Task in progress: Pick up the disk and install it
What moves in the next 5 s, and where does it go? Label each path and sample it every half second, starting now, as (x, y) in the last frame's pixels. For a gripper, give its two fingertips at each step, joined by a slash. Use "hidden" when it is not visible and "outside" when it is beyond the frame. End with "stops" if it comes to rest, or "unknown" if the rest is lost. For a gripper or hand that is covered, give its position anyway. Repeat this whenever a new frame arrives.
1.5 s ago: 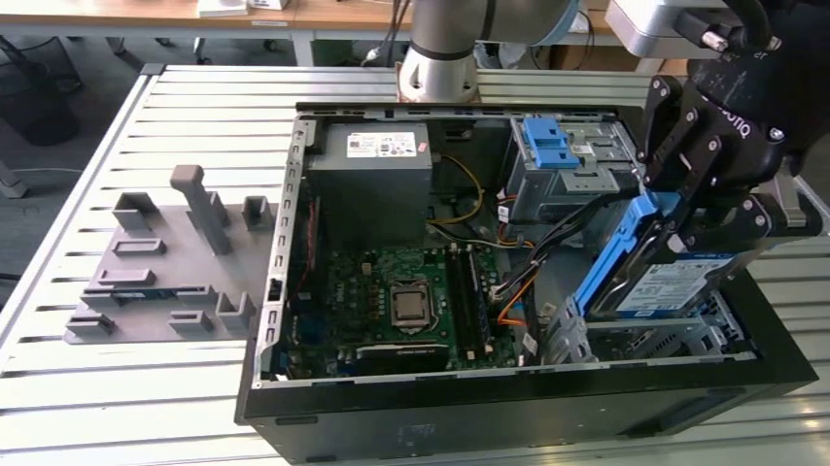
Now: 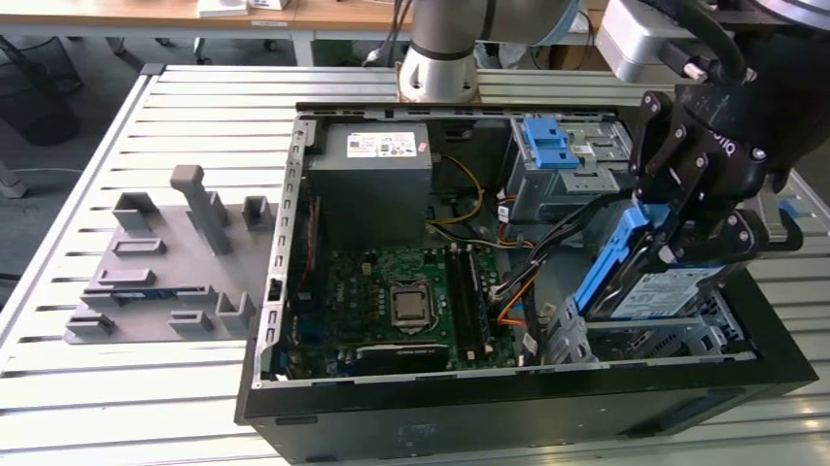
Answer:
hard disk in blue caddy: (667, 268) (665, 271) (663, 273) (662, 275) (661, 277) (660, 279) (659, 281) (658, 283) (655, 286) (634, 313) (621, 329)
gripper: (635, 235)/(650, 264) (633, 238)/(647, 267) (631, 241)/(645, 270) (629, 245)/(642, 273) (627, 248)/(640, 276) (625, 250)/(638, 279) (623, 253)/(636, 281) (621, 256)/(633, 284) stops

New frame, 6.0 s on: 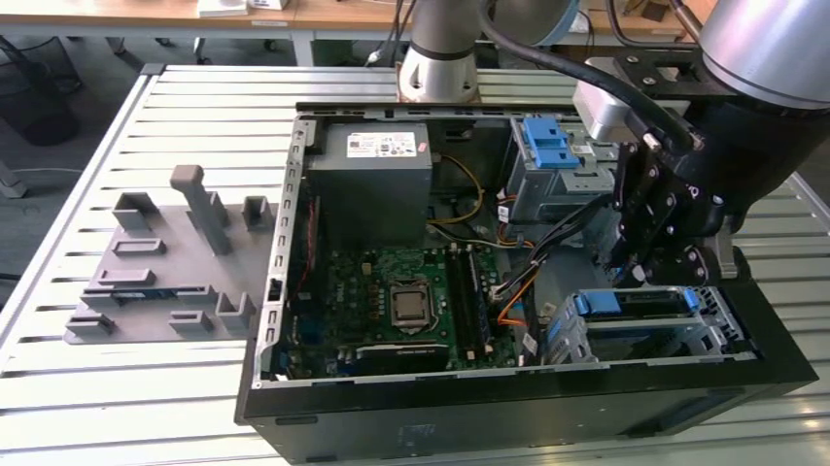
gripper: (619, 262)/(630, 285) (623, 271)/(626, 276) (624, 273)/(624, 274) (624, 273)/(624, 274) (624, 274)/(624, 274) (629, 273)/(629, 274) (638, 273)/(639, 273) (648, 272)/(648, 273) (663, 271)/(664, 272) (678, 269)/(679, 270) (683, 263)/(684, 264)

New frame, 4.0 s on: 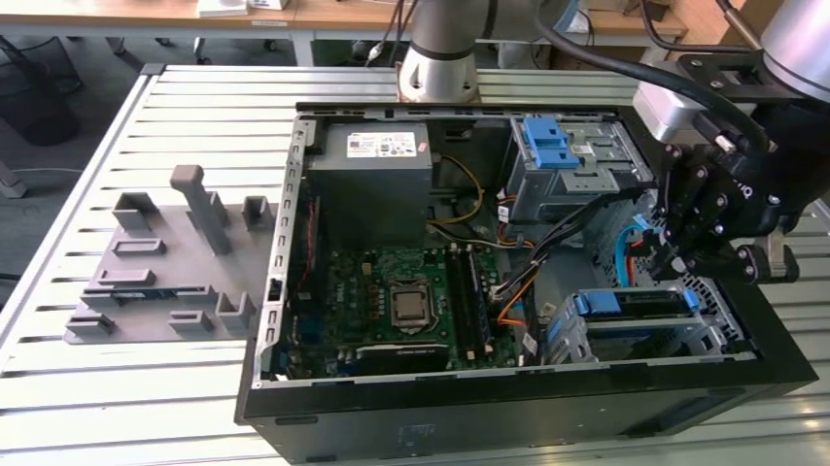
gripper: (663, 271)/(664, 272) (678, 269)/(679, 270) (683, 263)/(684, 264) (686, 255)/(686, 256) (683, 245)/(683, 246) (682, 243)/(683, 244) (683, 243)/(684, 244) (683, 241)/(684, 242) (681, 236)/(683, 241) (675, 228)/(682, 239) (674, 225)/(681, 238)

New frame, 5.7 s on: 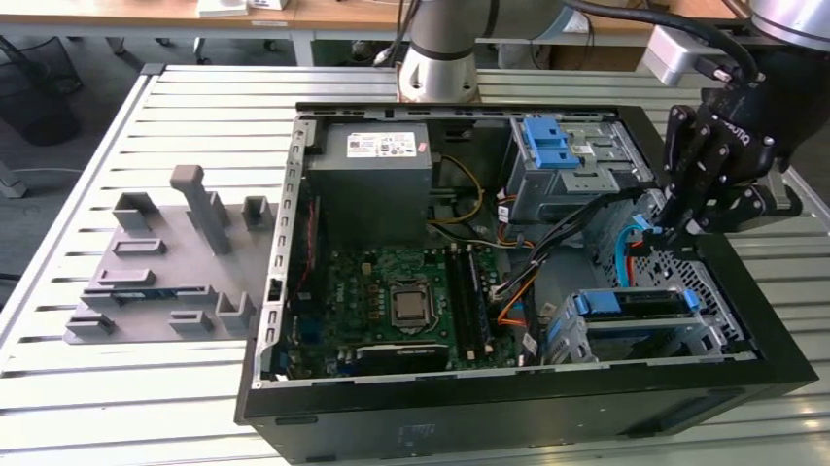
power cable with black connector: (654, 250) (654, 250) (654, 250) (652, 249) (651, 247) (650, 246) (650, 247) (652, 250) (655, 255) (658, 263) (659, 267)
gripper: (670, 224)/(681, 241) (667, 227)/(678, 244) (665, 230)/(676, 246) (668, 236)/(672, 241) (666, 235)/(670, 240) (666, 235)/(670, 240) (667, 237)/(670, 242) (669, 242)/(672, 247) (674, 252)/(677, 258) (678, 263)/(681, 269) (677, 267)/(681, 273)

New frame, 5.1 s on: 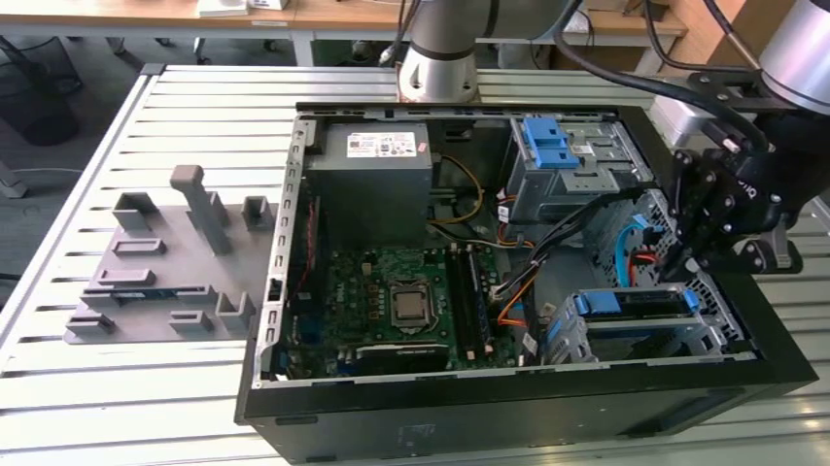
gripper: (676, 268)/(680, 274) (673, 273)/(676, 279) (671, 277)/(675, 283) (670, 279)/(673, 285) (668, 281)/(672, 287) stops

